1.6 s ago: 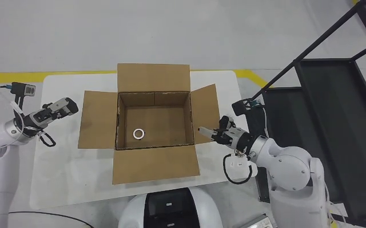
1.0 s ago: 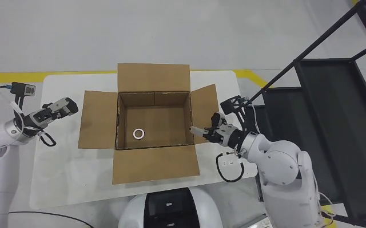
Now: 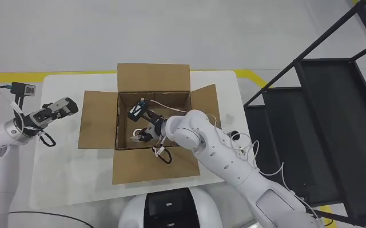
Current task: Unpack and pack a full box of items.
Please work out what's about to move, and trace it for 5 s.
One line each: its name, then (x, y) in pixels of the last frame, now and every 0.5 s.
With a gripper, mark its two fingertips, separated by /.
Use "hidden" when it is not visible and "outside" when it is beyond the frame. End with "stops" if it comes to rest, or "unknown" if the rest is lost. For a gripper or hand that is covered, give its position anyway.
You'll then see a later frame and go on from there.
silver metal ring: (138, 134) (138, 134) (138, 134) (138, 134) (138, 133) (138, 131) (137, 127) (141, 126) stops
robot's right gripper: (130, 142)/(151, 115) (129, 140)/(148, 113) (130, 140)/(145, 115) (133, 137)/(144, 118) (134, 137)/(142, 123) (138, 133)/(142, 126) (137, 122)/(137, 121) (131, 125)/(142, 108) (141, 128)/(148, 117) (143, 130)/(149, 121) (142, 131)/(148, 122)

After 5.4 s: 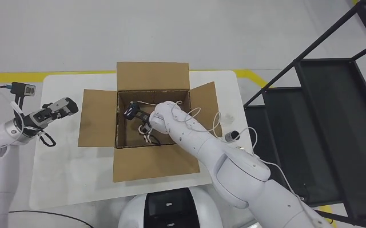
silver metal ring: (143, 129) (145, 126) (152, 123) (177, 125) (190, 121) (218, 115) (251, 138) (244, 156) (231, 159) (228, 159) (227, 159)
robot's right gripper: (145, 126)/(145, 126) (138, 115)/(138, 114) (157, 119)/(157, 119) (177, 121)/(177, 121) (177, 121)/(177, 121) (219, 110)/(220, 110) (261, 137)/(261, 136) (245, 156)/(245, 156) (234, 157)/(235, 157) (229, 156)/(230, 156) (224, 165)/(245, 148)

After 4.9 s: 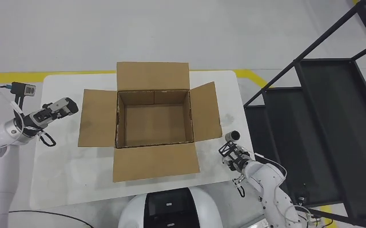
silver metal ring: (227, 159) (227, 159) (227, 159) (227, 159) (226, 159) (227, 159) (227, 158) (224, 155) (215, 149) (188, 140) (173, 133)
robot's right gripper: (223, 163)/(240, 148) (220, 165)/(243, 150) (219, 165)/(242, 149) (214, 166)/(235, 154) (224, 157)/(235, 154) (224, 159)/(234, 156) (229, 156)/(229, 156) (235, 156)/(235, 156) (216, 147)/(216, 147) (185, 137)/(185, 137) (174, 134)/(184, 127)

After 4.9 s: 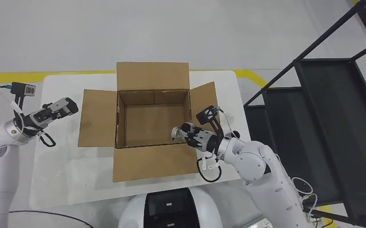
silver metal ring: (176, 134) (160, 127) (143, 120) (136, 119) (143, 124) stops
robot's right gripper: (176, 132)/(180, 129) (185, 148)/(203, 128) (233, 155)/(250, 139) (230, 155)/(254, 147) (233, 151)/(245, 150) (236, 152)/(243, 151) (240, 152)/(242, 152) (236, 151)/(251, 149) (235, 152)/(260, 148) (233, 148)/(256, 147) (237, 149)/(252, 149)

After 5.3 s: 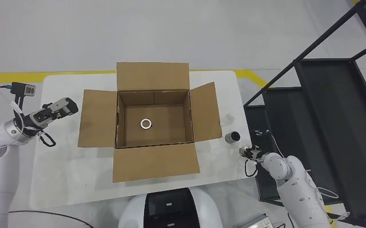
round metal flange: (244, 152) (245, 152) (238, 152) (228, 153) (218, 154) (206, 152) (191, 142) (183, 136) (175, 130) (170, 132) (166, 136)
robot's right gripper: (238, 149)/(253, 150) (241, 149)/(250, 149) (234, 149)/(242, 149) (226, 158)/(232, 154) (225, 158)/(228, 152) (204, 151)/(208, 145) (190, 140)/(194, 134) (191, 140)/(194, 133) (175, 130)/(180, 125) (161, 127)/(174, 117) (198, 117)/(207, 101)

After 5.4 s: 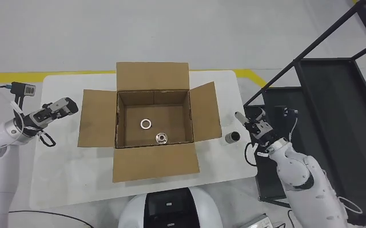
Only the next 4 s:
hollow metal cylinder: (232, 137) (232, 137) (232, 137) (233, 137) (212, 131) (190, 124) (173, 120) (165, 121) (152, 131)
robot's right gripper: (234, 114)/(254, 111) (229, 132)/(253, 132) (223, 136)/(246, 137) (227, 136)/(237, 136) (234, 116)/(243, 117) (205, 116)/(210, 111) (163, 125)/(173, 117) (159, 121)/(169, 114) (150, 124)/(172, 109)

